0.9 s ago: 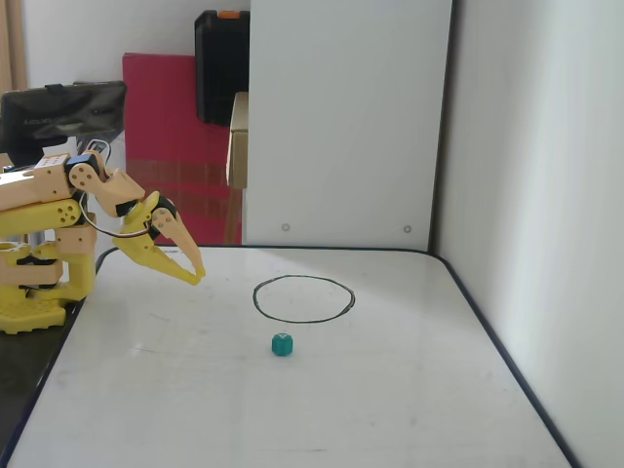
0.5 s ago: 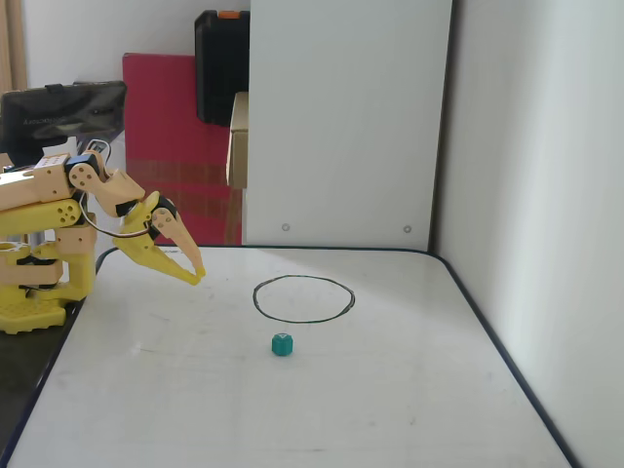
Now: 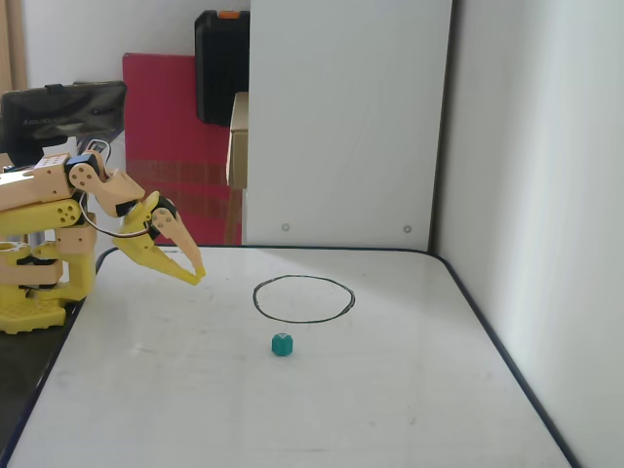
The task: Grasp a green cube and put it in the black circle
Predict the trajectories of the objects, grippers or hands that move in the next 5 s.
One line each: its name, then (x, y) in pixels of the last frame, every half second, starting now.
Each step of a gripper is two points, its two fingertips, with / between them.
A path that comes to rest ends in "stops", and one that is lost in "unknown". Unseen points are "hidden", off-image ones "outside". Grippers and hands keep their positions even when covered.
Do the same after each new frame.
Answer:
small green cube: (282, 344) (282, 344) (282, 344) (282, 344) (282, 344) (282, 344) (282, 344) (282, 344) (294, 284) (306, 223) (303, 249)
gripper: (200, 281)/(201, 281) (205, 236)/(205, 236) (245, 223)/(258, 216) (261, 271)/(278, 266) (269, 313)/(289, 308) (266, 331)/(286, 326) (271, 341)/(290, 336) (274, 351)/(290, 347) (288, 336)/(297, 333) (301, 231)/(309, 228) (308, 273)/(315, 270)

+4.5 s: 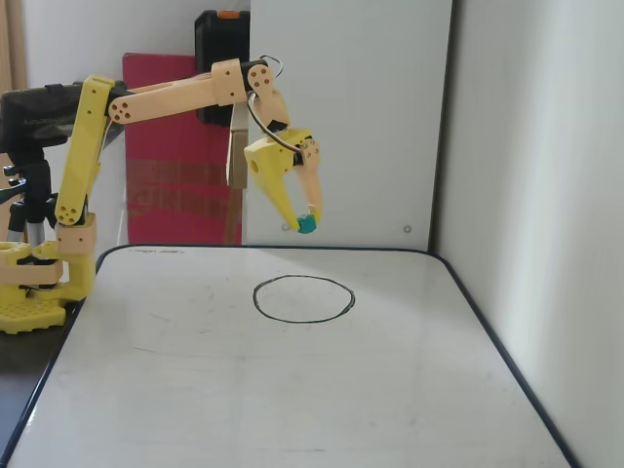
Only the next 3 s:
small green cube: (306, 223) (303, 249) (300, 275) (299, 286) stops
gripper: (301, 231)/(309, 228) (308, 273)/(315, 270) (295, 290)/(302, 287) (293, 290)/(300, 288) (294, 292)/(301, 289) (293, 295)/(304, 291) (292, 232)/(302, 228)

